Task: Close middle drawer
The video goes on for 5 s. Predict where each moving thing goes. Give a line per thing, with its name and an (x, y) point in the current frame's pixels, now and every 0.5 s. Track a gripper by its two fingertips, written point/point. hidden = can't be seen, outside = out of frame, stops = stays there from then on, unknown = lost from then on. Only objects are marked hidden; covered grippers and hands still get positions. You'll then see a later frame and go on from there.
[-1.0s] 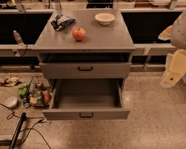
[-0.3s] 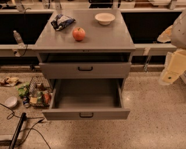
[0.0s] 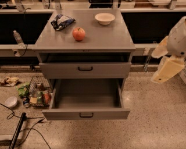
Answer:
robot gripper with yellow fingers: (152, 56)/(153, 81) (135, 84)/(135, 93) (120, 102)/(120, 106) (119, 99)/(119, 103) (121, 101)/(121, 106) (123, 105)/(123, 109) (121, 109)/(121, 113) (121, 113)/(121, 117) (119, 113)/(119, 117) (115, 114)/(115, 117) (112, 111)/(112, 115)

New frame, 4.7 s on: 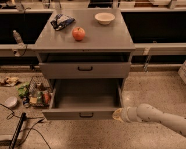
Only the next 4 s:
grey drawer with black handle: (87, 100) (87, 97) (87, 94) (87, 92) (87, 89) (87, 88) stops
robot gripper with yellow fingers: (113, 114)/(113, 117) (112, 110)/(112, 114) (111, 106)/(111, 110) (111, 101)/(111, 105) (110, 97)/(111, 101) (110, 95)/(110, 99) (110, 93)/(110, 97) (111, 94)/(112, 98) (117, 100)/(117, 103)

